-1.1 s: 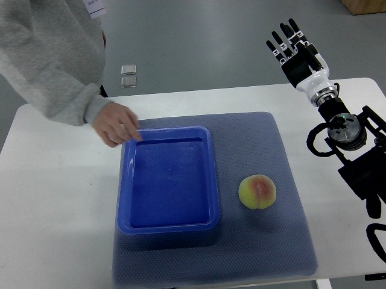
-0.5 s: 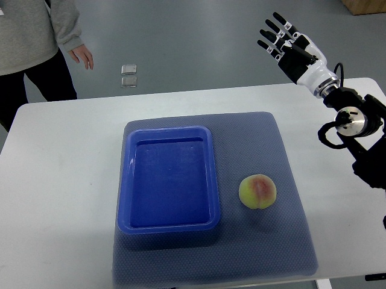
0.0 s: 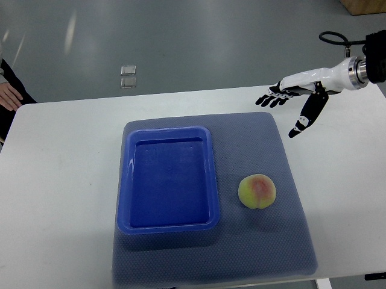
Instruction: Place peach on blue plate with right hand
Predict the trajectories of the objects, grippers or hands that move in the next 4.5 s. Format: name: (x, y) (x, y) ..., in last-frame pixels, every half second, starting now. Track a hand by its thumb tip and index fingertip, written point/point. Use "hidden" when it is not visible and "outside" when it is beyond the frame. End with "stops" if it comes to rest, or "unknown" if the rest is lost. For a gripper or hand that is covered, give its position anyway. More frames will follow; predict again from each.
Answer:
yellow-red peach: (258, 191) (258, 191) (258, 191) (258, 191) (260, 177) (273, 78) (198, 97) (149, 167) (157, 170) (162, 172)
black and white robot right hand: (291, 135)/(263, 105) (288, 175)/(260, 144) (273, 194)/(249, 162) (268, 205)/(245, 172) (265, 191)/(244, 163) (279, 95)/(252, 63) (203, 113)/(180, 84) (153, 181)/(134, 157) (163, 149)/(144, 119) (182, 81)/(175, 46)

